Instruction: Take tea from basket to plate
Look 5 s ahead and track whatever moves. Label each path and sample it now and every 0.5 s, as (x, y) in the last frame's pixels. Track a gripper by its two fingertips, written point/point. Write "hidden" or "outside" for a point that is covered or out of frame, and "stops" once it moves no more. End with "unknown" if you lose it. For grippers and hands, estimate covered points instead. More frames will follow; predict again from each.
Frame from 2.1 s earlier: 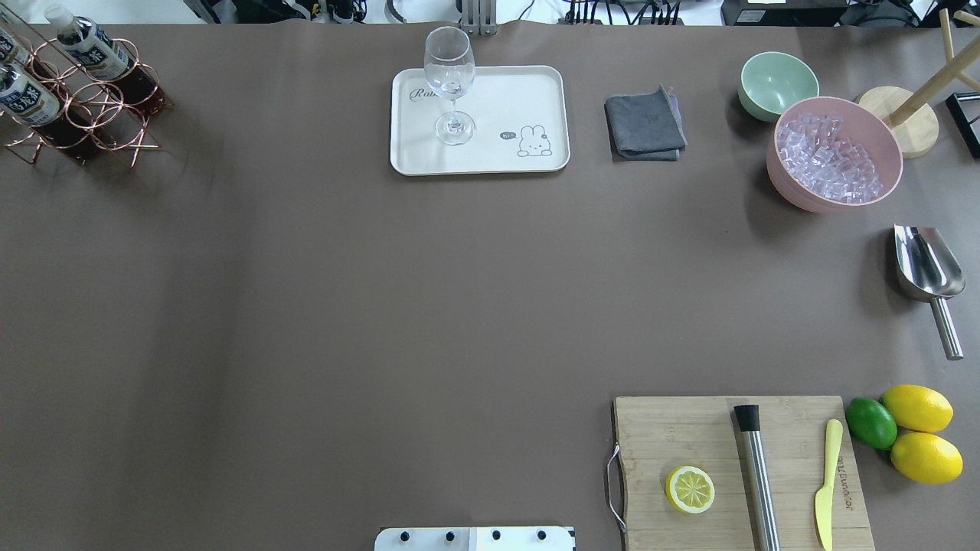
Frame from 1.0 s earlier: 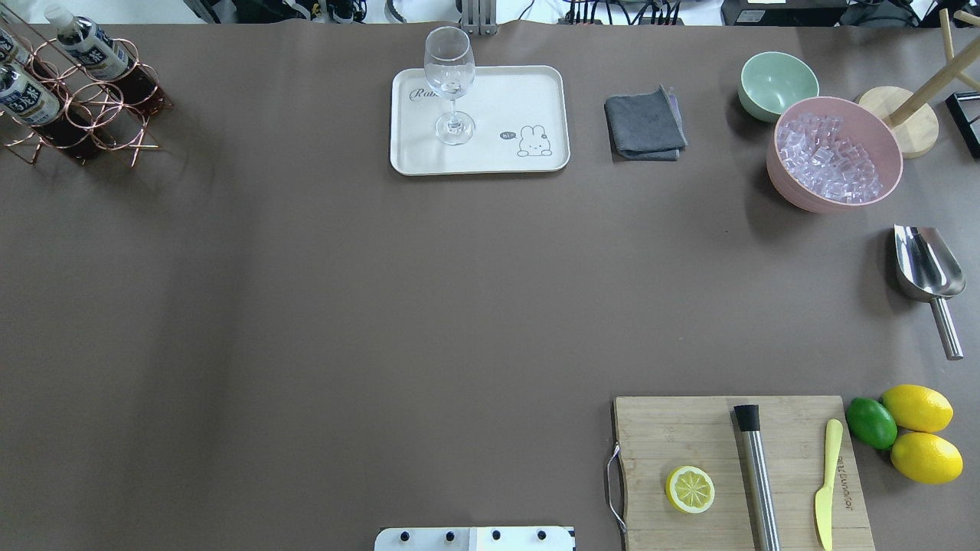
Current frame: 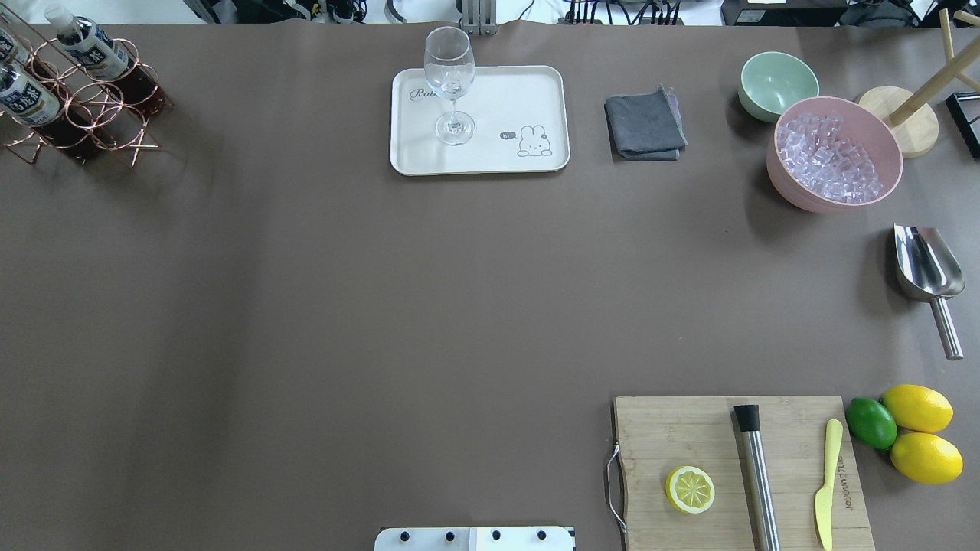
tea bottle with white cap: (110, 64) (110, 64) (110, 64) (110, 64) (110, 64) (110, 64) (119, 64) (155, 60) (191, 57) (292, 114) (411, 187)
tea bottle with white cap: (41, 110) (41, 110) (41, 110) (41, 110) (41, 110) (41, 110) (50, 110) (86, 108) (122, 106) (223, 166) (341, 243)
tea bottle with white cap: (12, 57) (12, 57) (12, 57) (12, 57) (12, 57) (12, 57) (18, 56) (39, 53) (61, 50) hidden hidden
copper wire bottle basket: (67, 96) (67, 96) (67, 96) (67, 96) (67, 96) (67, 96) (75, 96) (105, 96) (136, 95) (233, 155) (349, 232)
robot's left gripper: outside outside outside outside outside outside outside outside outside (204, 69)/(202, 46) (381, 152)/(379, 129)
robot's right gripper: outside outside outside (843, 178)/(874, 142) (764, 166)/(790, 118) (726, 179)/(747, 126) (677, 220)/(688, 157) (615, 242)/(620, 174) (609, 247)/(614, 181) (614, 248)/(618, 181) (644, 256)/(648, 188)

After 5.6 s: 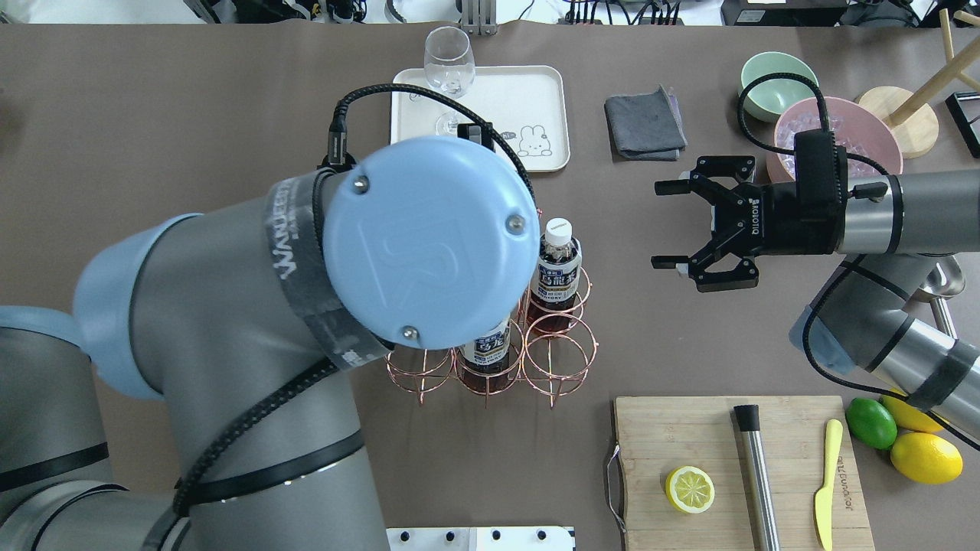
tea bottle with white cap: (556, 277) (571, 248) (544, 271) (538, 263) (540, 245) (536, 252) (534, 257) (534, 259) (534, 259) (534, 251) (534, 219)
tea bottle with white cap: (485, 337) hidden (480, 330) (475, 318) (480, 293) (478, 308) stops
copper wire bottle basket: (490, 326) (510, 284) (485, 315) (480, 305) (484, 282) (482, 296) stops
robot's left gripper: (485, 213)/(484, 191) (490, 214)/(489, 193) (475, 220)/(475, 199) (465, 214)/(464, 193) (463, 212)/(462, 191) (462, 214)/(461, 193) (455, 217)/(454, 196) stops
robot's right gripper: (649, 259)/(653, 191) (643, 262)/(647, 194) (630, 277)/(632, 209) (620, 275)/(622, 207) (594, 279)/(597, 213) (565, 260)/(571, 197) (544, 242)/(552, 181) (523, 246)/(533, 186) (513, 244)/(520, 202) (511, 234)/(515, 211) (513, 192)/(518, 169)

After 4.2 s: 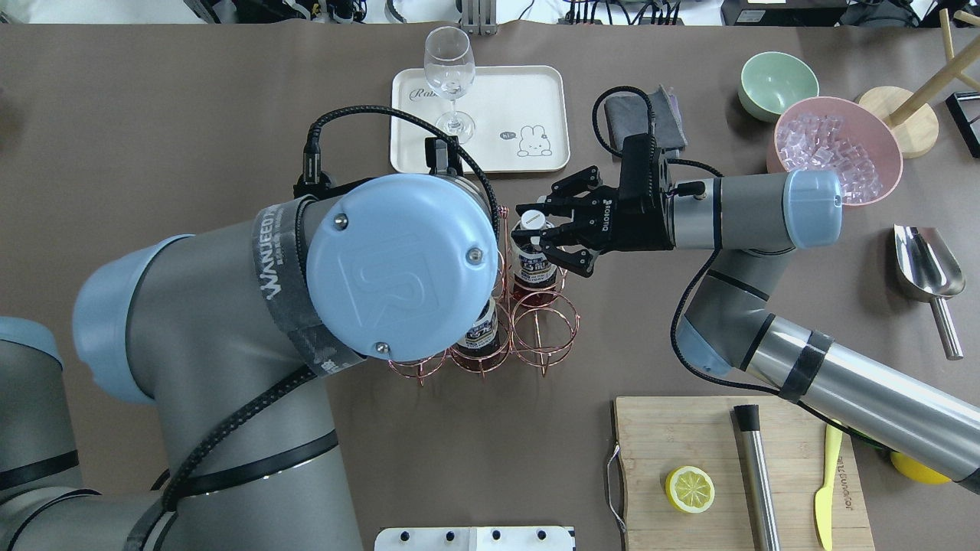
tea bottle with white cap: (534, 259) (533, 243) (536, 187) (560, 65) (579, 7) (548, 22) (533, 62) (527, 85) (525, 93) stops
tea bottle with white cap: (476, 315) (476, 315) (476, 315) (476, 315) (468, 305) (372, 289) (284, 184) (157, 74) (60, 59) (40, 76) (28, 87)
tea bottle with white cap: hidden hidden hidden hidden hidden (303, 219) (243, 119) (116, 23) (22, 12) (7, 27) (3, 37)
copper wire bottle basket: (481, 300) (481, 300) (481, 300) (481, 299) (480, 282) (386, 273) (304, 171) (175, 67) (85, 57) (67, 70) (55, 80)
robot's left gripper: (454, 217)/(453, 196) (454, 217)/(453, 196) (455, 217)/(453, 196) (456, 219)/(455, 198) (437, 204)/(435, 182) (346, 174)/(346, 152) (223, 62)/(224, 41) outside outside outside outside
robot's right gripper: (512, 238)/(517, 210) (512, 221)/(516, 198) (513, 142)/(520, 118) outside outside outside (512, 19)/(527, 5) (509, 43)/(524, 28) (509, 52)/(524, 38) (508, 56)/(531, 34) (515, 35)/outside

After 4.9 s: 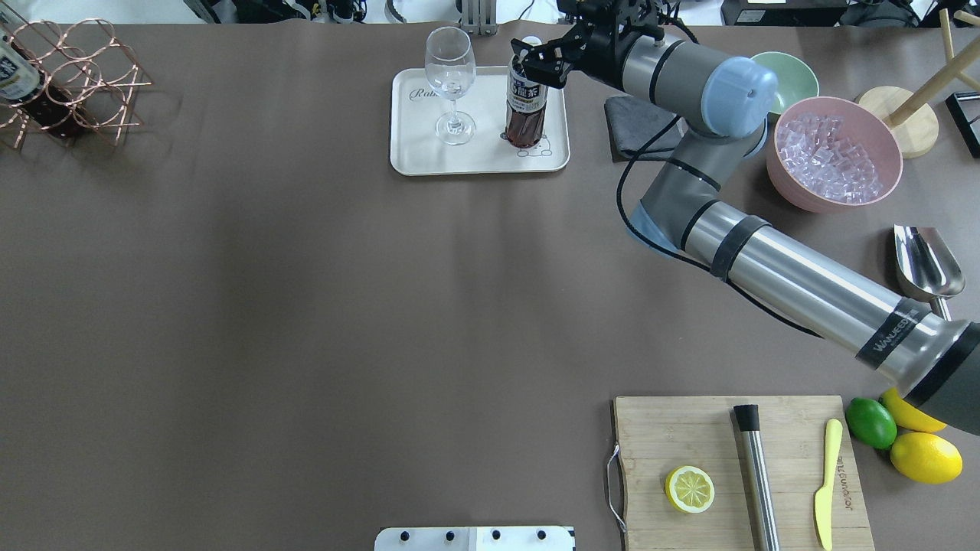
robot's right gripper: (514, 42)/(555, 2) (556, 27)/outside (640, 79)/(677, 53) (778, 169)/(825, 162) (888, 208)/(945, 217) outside outside outside outside stops

